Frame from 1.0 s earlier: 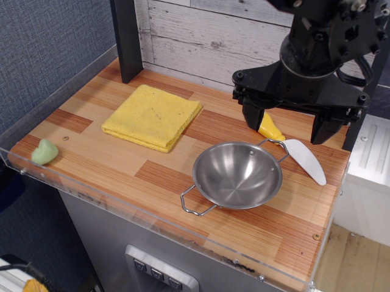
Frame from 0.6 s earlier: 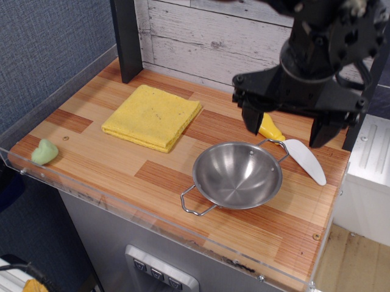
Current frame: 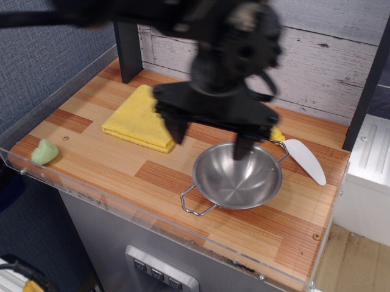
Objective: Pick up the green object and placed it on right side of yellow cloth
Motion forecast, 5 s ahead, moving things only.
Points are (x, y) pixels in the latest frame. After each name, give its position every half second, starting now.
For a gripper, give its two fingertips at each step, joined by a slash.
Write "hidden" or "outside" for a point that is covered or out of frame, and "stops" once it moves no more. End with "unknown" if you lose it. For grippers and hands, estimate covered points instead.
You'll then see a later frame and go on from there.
small green toy: (44, 153) (44, 153) (44, 153) (44, 153) (45, 152) (46, 152) (49, 153) (51, 154) (55, 156) (94, 130) (160, 116)
black robot gripper: (178, 143)/(239, 159) (98, 124)/(157, 138) (52, 121)/(105, 133) (15, 133)/(65, 143) (18, 140)/(65, 149) (30, 146)/(75, 154) (41, 153)/(75, 159) (47, 156)/(63, 159) (50, 158)/(62, 159) (91, 130)/(103, 132) (157, 116)/(169, 118)

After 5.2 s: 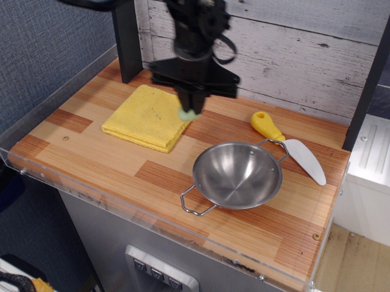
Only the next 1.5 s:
small green toy: (190, 111) (223, 122) (226, 125) (220, 124)
black robot gripper: (186, 112)/(197, 114) (221, 124)/(232, 126) (223, 127)/(243, 131) (217, 127)/(254, 134)

